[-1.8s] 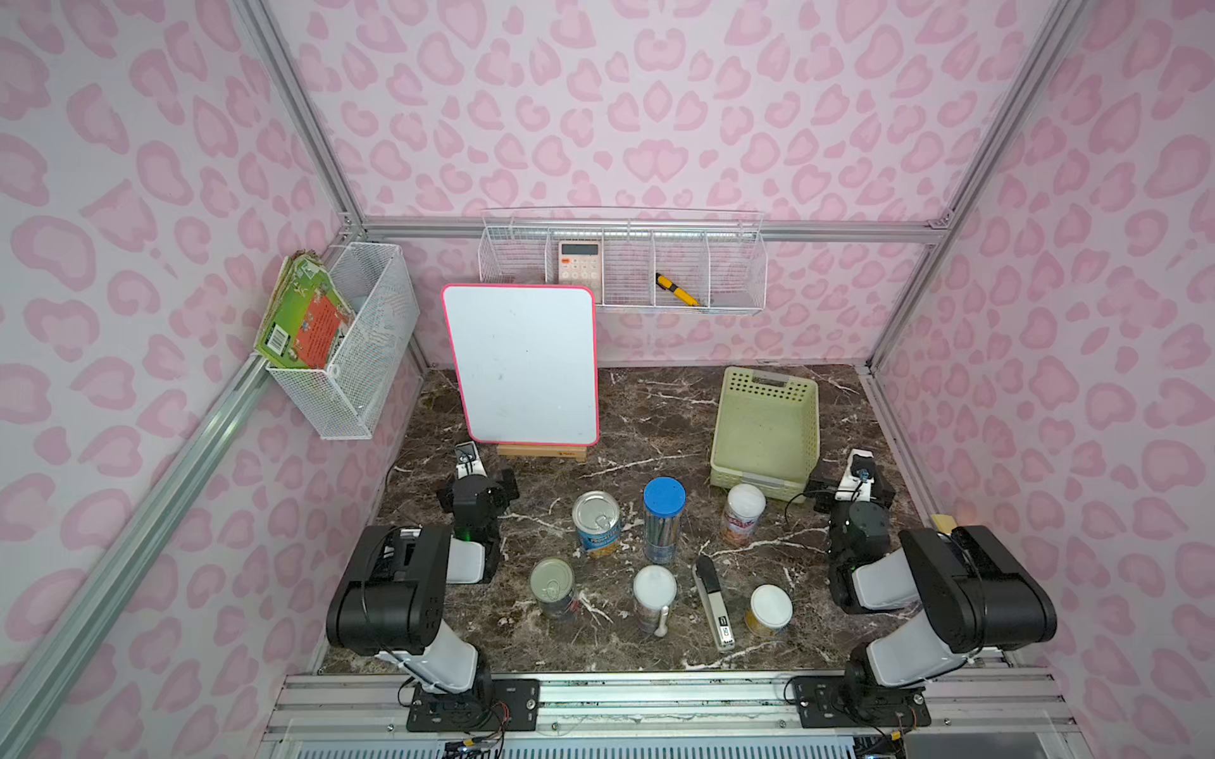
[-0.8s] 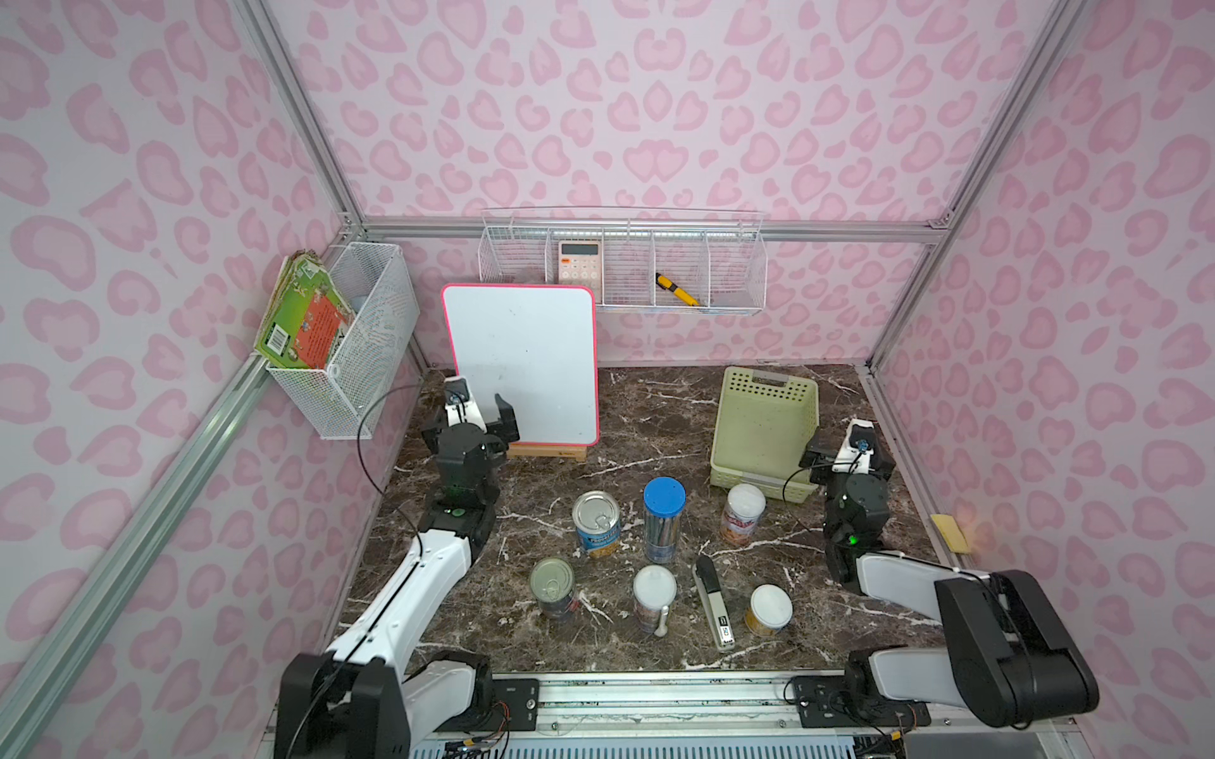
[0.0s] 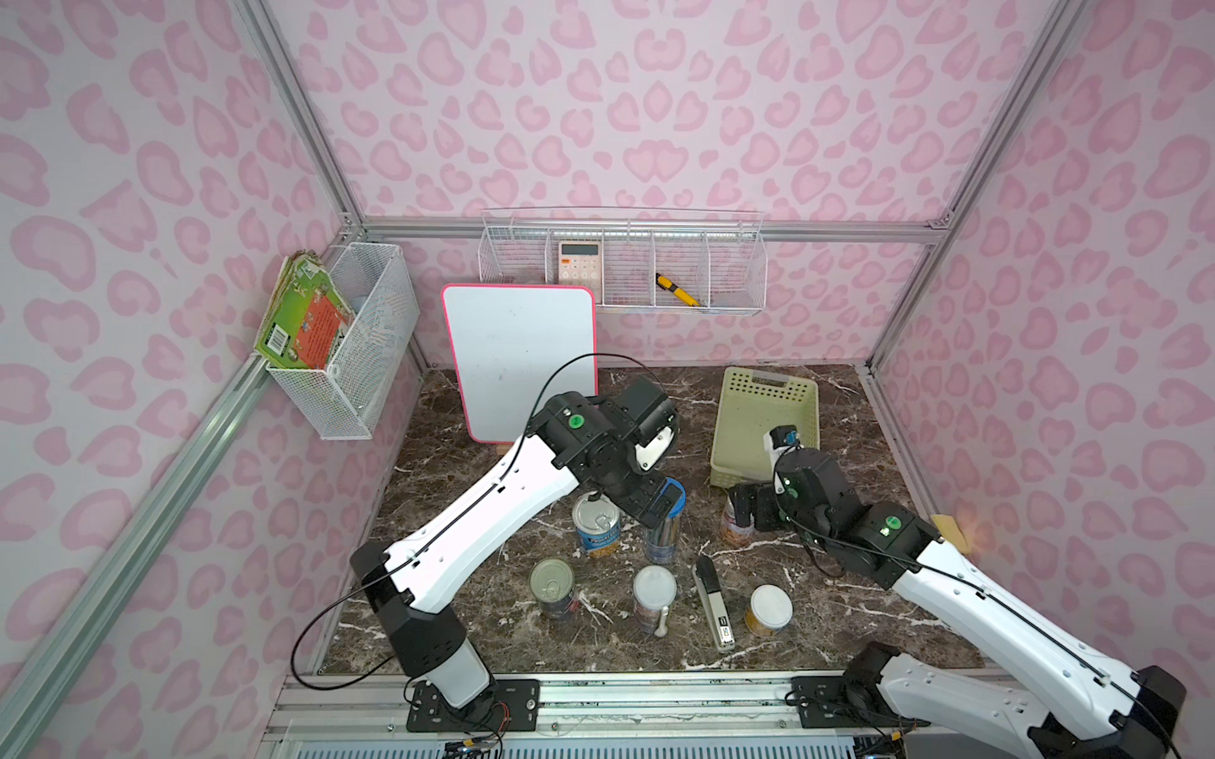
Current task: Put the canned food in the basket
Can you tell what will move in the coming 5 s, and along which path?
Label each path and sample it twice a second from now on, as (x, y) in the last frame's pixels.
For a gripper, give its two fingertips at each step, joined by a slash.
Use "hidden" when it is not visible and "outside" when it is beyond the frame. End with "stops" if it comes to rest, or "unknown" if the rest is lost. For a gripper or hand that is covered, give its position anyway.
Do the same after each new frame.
clear jar with blue lid: (663, 520) (663, 520) (663, 520) (664, 502) (648, 454) (586, 411) (488, 428) (422, 445) (398, 455) (403, 466) (404, 470)
black and grey stapler: (714, 602) (714, 602) (714, 602) (714, 602) (716, 600) (707, 576) (779, 491) (850, 462) (879, 483) (879, 515) (883, 521)
left gripper: (634, 499)/(666, 520) (642, 502)/(676, 521) (644, 500)/(680, 520) (647, 484)/(680, 505) (625, 461)/(658, 477) (565, 437)/(598, 439) (471, 449)/(506, 446) (411, 456)/(447, 452) (388, 463)/(426, 456) (390, 474)/(430, 466) (390, 476)/(432, 469)
right gripper: (733, 495)/(742, 526) (710, 547)/(725, 580) (697, 580)/(721, 612) (695, 587)/(725, 605) (696, 585)/(724, 592) (690, 560)/(717, 559) (766, 478)/(791, 479) (839, 447)/(864, 451) (869, 461)/(894, 466) (869, 487)/(894, 494) (867, 491)/(902, 502)

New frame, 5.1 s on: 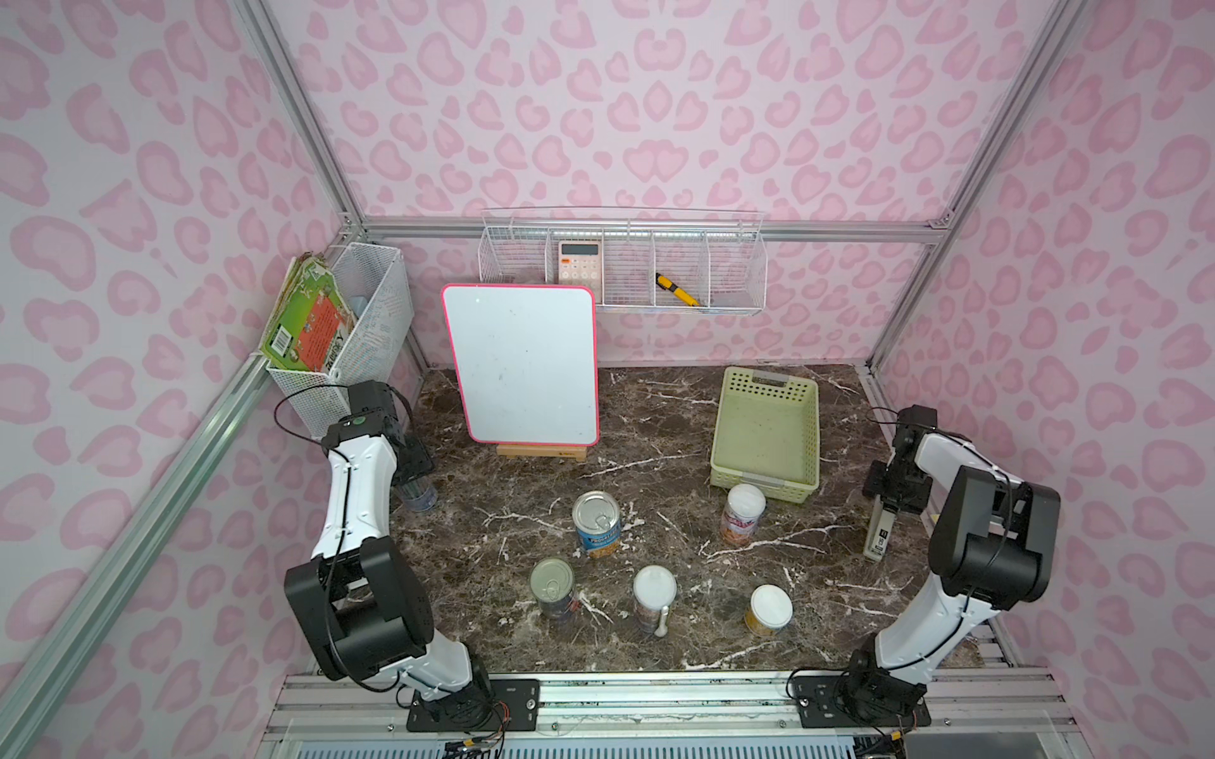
green plastic basket: (765, 433) (765, 433) (765, 433) (765, 433) (762, 427) (742, 413) (700, 401) (688, 416) stops
left gripper: (389, 476)/(433, 469) (387, 472)/(440, 459) (389, 462)/(437, 447) (424, 461)/(469, 447) (465, 468)/(502, 457) (506, 479)/(537, 475) (534, 477)/(564, 475) (564, 467)/(592, 467) (580, 448)/(609, 457) (595, 431)/(621, 442) (620, 415)/(643, 424)
right gripper: (866, 491)/(904, 503) (869, 469)/(907, 480) (838, 439)/(870, 449) (809, 440)/(836, 450) (801, 434)/(821, 439) (784, 413)/(799, 417) (743, 399)/(758, 403) (728, 404)/(743, 406) (720, 399)/(743, 404) (708, 401)/(734, 409) (728, 422)/(752, 432)

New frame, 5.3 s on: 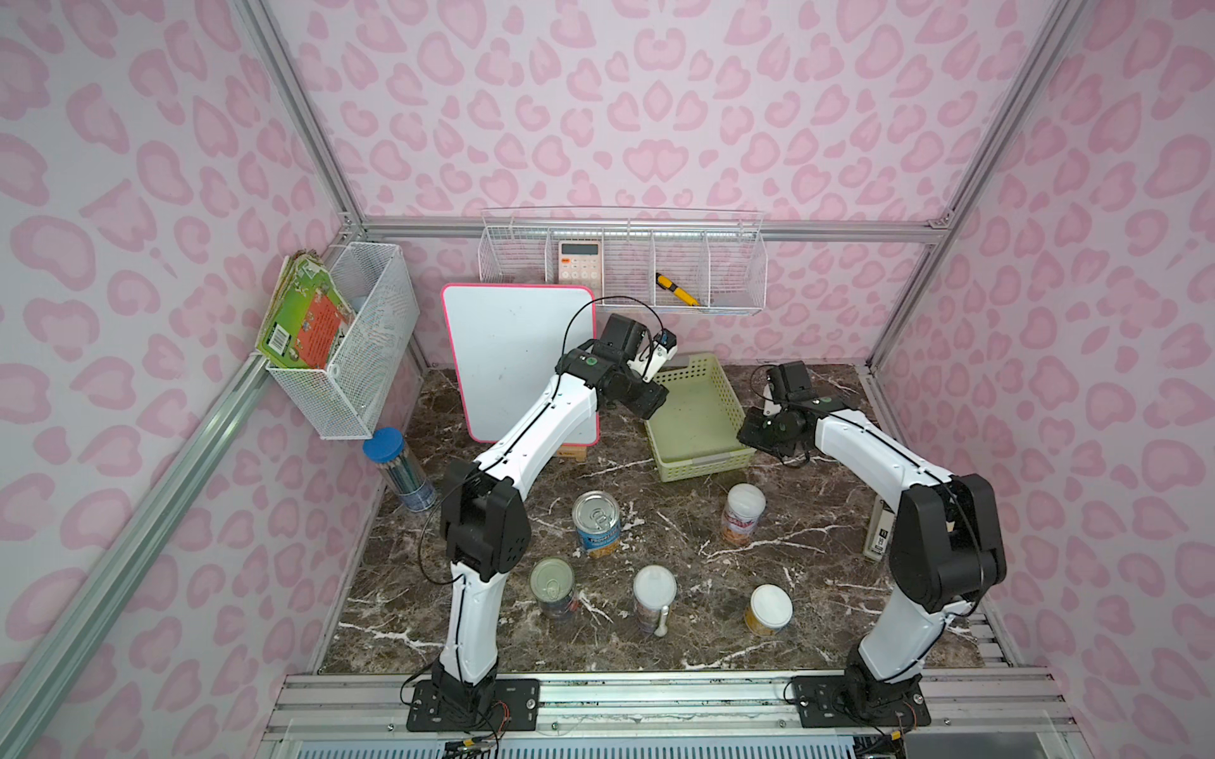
green plastic basket: (693, 417) (704, 404) (706, 399) (698, 405) (705, 416) (705, 416) (704, 416) (703, 425) (698, 442) (688, 452) (685, 454)
left gripper: (636, 404)/(657, 412) (652, 412)/(668, 416) (657, 410)/(668, 414) (638, 405)/(648, 408) (636, 407)/(645, 411) (636, 408)/(645, 412) (635, 410)/(644, 414) (630, 416)/(641, 419) (623, 424)/(635, 428) (615, 430)/(631, 433) (610, 441)/(635, 451)
right gripper: (740, 436)/(763, 448) (748, 430)/(763, 435) (750, 418)/(763, 422) (755, 408)/(768, 418) (762, 408)/(777, 421) (762, 414)/(781, 426) (755, 426)/(773, 436) (752, 429)/(767, 437) (755, 423)/(770, 427) (755, 406)/(780, 415) (733, 440)/(762, 448)

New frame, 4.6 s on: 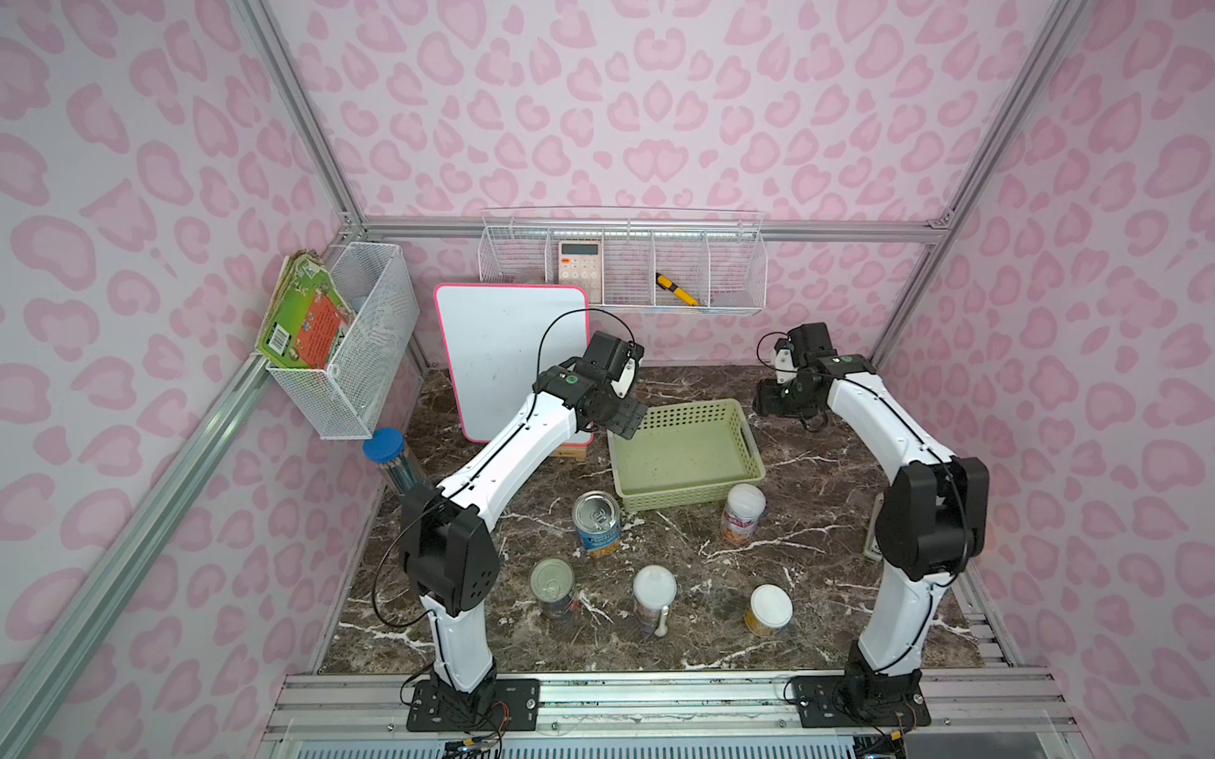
pink can with white lid: (742, 512) (742, 512) (742, 512) (738, 504) (731, 422) (733, 427) (733, 457) stops
left gripper: (613, 431)/(630, 435) (609, 444)/(636, 455) (604, 461)/(632, 473) (601, 467)/(632, 476) (596, 470)/(626, 479) (590, 484)/(621, 492) (592, 486)/(623, 495) (594, 511)/(626, 526) (620, 569)/(652, 589) (633, 586)/(673, 604) (635, 589)/(674, 606)
right gripper: (756, 402)/(782, 412) (727, 450)/(757, 457) (722, 491)/(759, 494) (723, 501)/(757, 503) (721, 423)/(753, 425) (717, 420)/(750, 422) (714, 457)/(750, 455) (714, 454)/(754, 454) (712, 432)/(752, 434) (719, 428)/(755, 433) (721, 428)/(756, 434)

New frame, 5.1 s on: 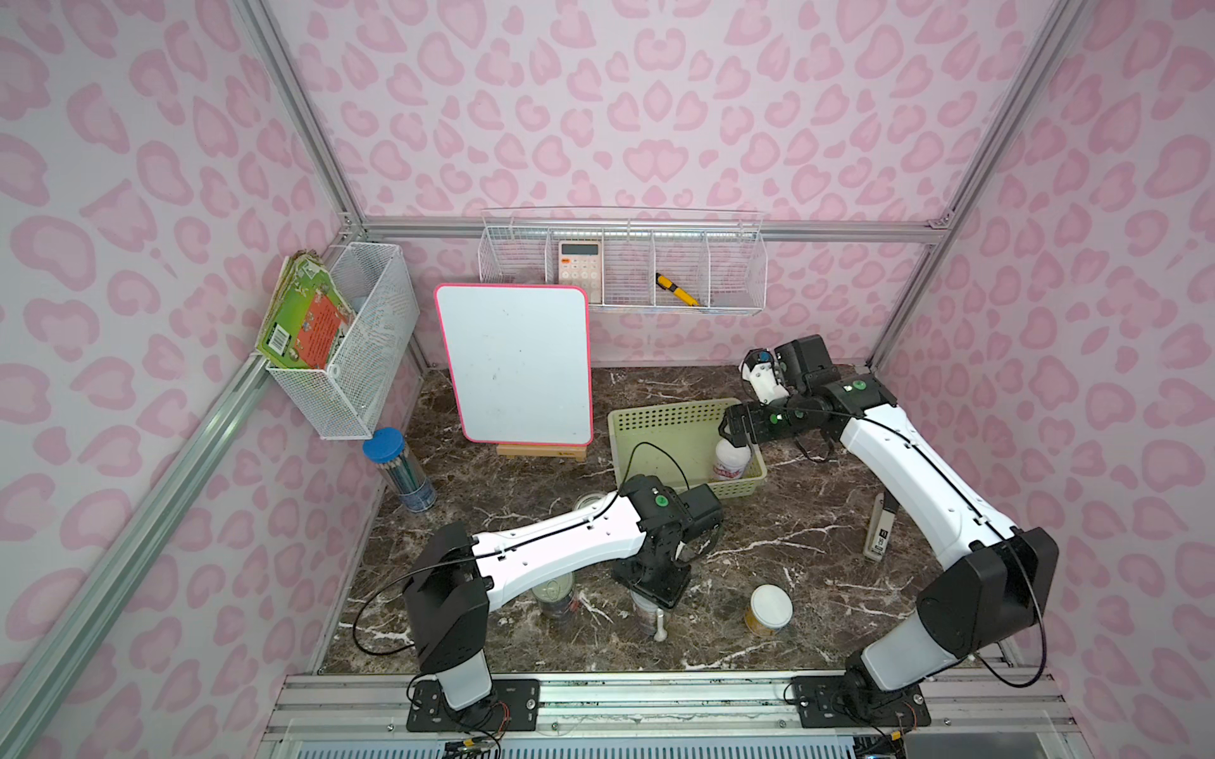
white-lidded can with spoon: (649, 596) (664, 562) (647, 471) (636, 448) (633, 464) (632, 472) stops
yellow can with white lid: (767, 609) (767, 609) (767, 609) (767, 609) (767, 609) (767, 609) (767, 609) (767, 609) (765, 607) (750, 552) hidden
left gripper: (634, 588)/(672, 605) (649, 558)/(687, 577) (630, 477)/(668, 494) (619, 447)/(657, 463) (617, 459)/(655, 474) (617, 467)/(657, 482) (613, 457)/(661, 474) (613, 429)/(659, 444) (596, 447)/(637, 459) (583, 465)/(620, 474) (583, 473)/(619, 484)
right gripper: (721, 429)/(756, 435) (723, 429)/(757, 435) (728, 427)/(762, 433) (731, 439)/(763, 445) (728, 449)/(760, 454) (733, 469)/(765, 474) (731, 552)/(769, 558) (729, 583)/(777, 586) (737, 606)/(782, 606) (722, 522)/(762, 525) (713, 384)/(749, 387)

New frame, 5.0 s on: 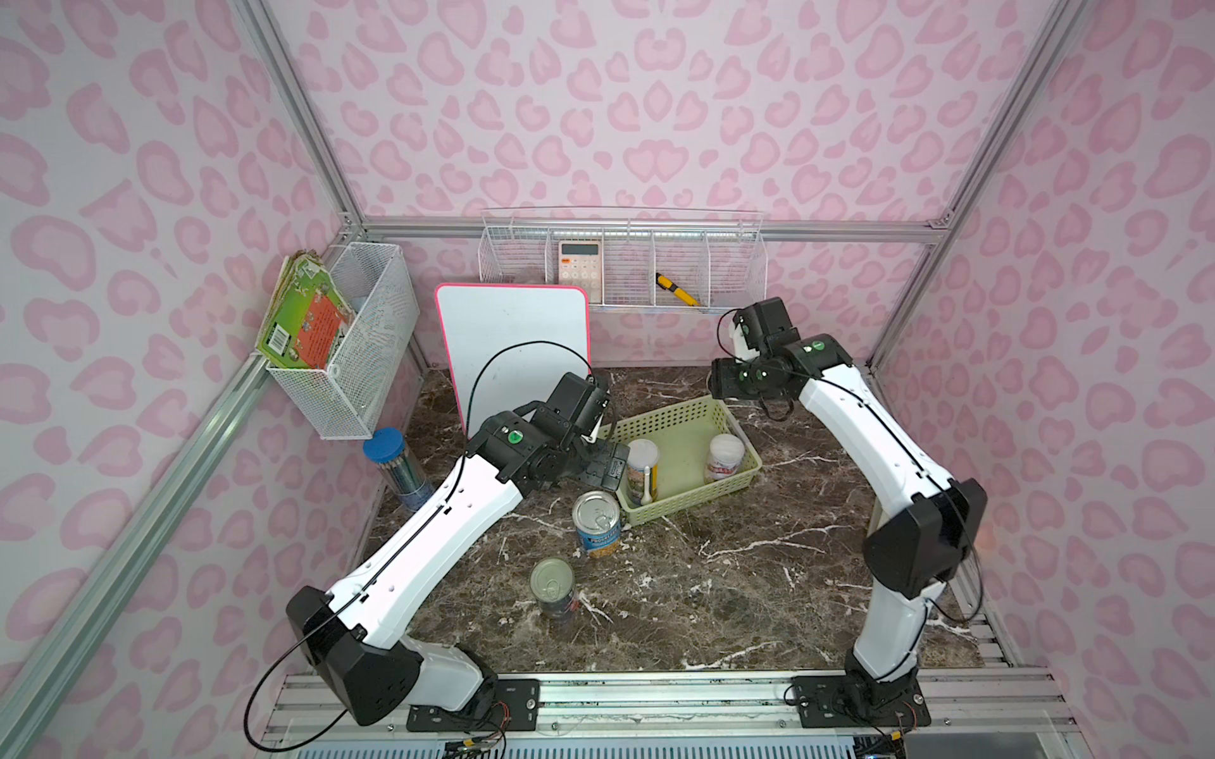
yellow can with white lid: hidden (723, 387) (715, 401) (721, 419) (719, 427) (719, 431) (720, 431) (720, 431) (720, 431) (720, 431) hidden
left gripper: (583, 472)/(619, 484) (588, 481)/(624, 491) (592, 486)/(626, 494) (604, 490)/(625, 499) (608, 491)/(626, 499) (597, 488)/(624, 497) (591, 480)/(625, 490) (584, 482)/(617, 491) (570, 491)/(602, 499) (564, 496)/(594, 504) (562, 499)/(592, 507)
right gripper: (714, 383)/(750, 387) (705, 387)/(741, 389) (696, 401)/(732, 401) (704, 418)/(738, 416) (700, 422)/(737, 418) (703, 409)/(742, 408) (685, 397)/(722, 398) (659, 407)/(695, 407) (641, 428)/(675, 424) (631, 443)/(665, 437) (626, 454)/(661, 446)

